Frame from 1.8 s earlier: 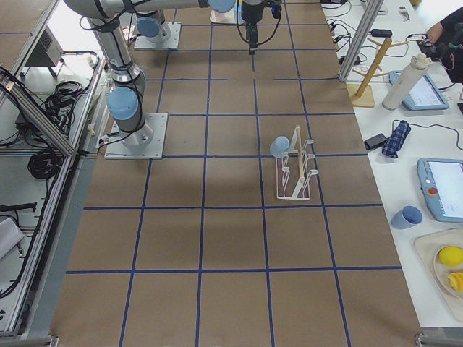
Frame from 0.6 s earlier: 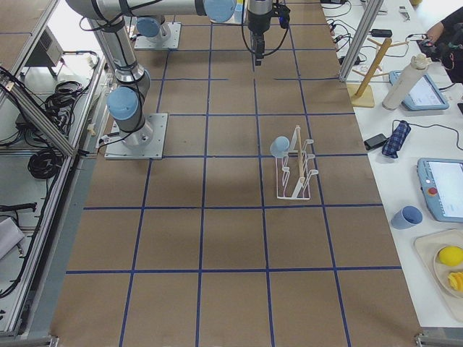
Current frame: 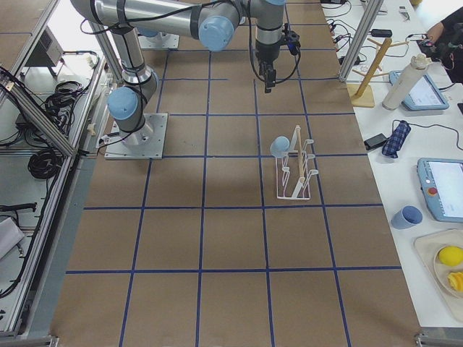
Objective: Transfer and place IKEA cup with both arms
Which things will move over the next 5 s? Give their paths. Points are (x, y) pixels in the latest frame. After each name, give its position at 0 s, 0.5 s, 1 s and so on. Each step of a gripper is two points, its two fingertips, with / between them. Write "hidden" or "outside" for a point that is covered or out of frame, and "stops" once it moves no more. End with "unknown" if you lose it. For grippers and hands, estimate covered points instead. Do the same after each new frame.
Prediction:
light blue cup: (280, 147) (280, 147) (280, 147) (280, 147) (280, 147) (280, 147) (281, 147) (281, 142) (278, 130) hidden hidden
robot's right gripper: (263, 76)/(268, 92) (268, 104)/(280, 120) (272, 120)/(288, 133) (274, 129)/(289, 143) (275, 136)/(290, 150) (277, 139)/(291, 152) (279, 141)/(289, 151) (281, 138)/(292, 148) (278, 124)/(289, 134) (266, 95)/(277, 108) (257, 58)/(265, 72)

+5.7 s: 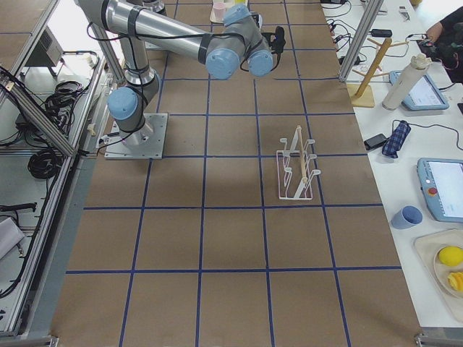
robot's left gripper: outside outside (233, 3)/outside (234, 7)/outside (237, 7)/outside (238, 7)/outside (241, 7)/outside (243, 1)/outside outside outside outside
robot's right gripper: (253, 19)/(254, 36) (248, 2)/(245, 19) outside/(245, 11) outside/(246, 7) outside/(245, 6) outside/(246, 6) outside/(246, 6) outside/(246, 6) outside/(245, 9) outside/(250, 11) outside/(251, 19)

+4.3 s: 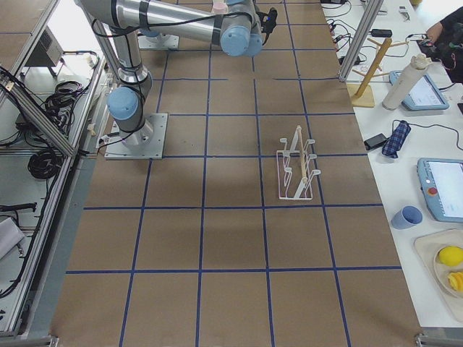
robot's right gripper: outside/(247, 9) outside/(253, 17) (250, 0)/(246, 23) (239, 12)/(237, 35) (232, 31)/(232, 54) (230, 44)/(230, 65) (234, 48)/(232, 65) (237, 51)/(235, 65) (246, 48)/(244, 62) (251, 45)/(250, 60) (248, 43)/(249, 57)

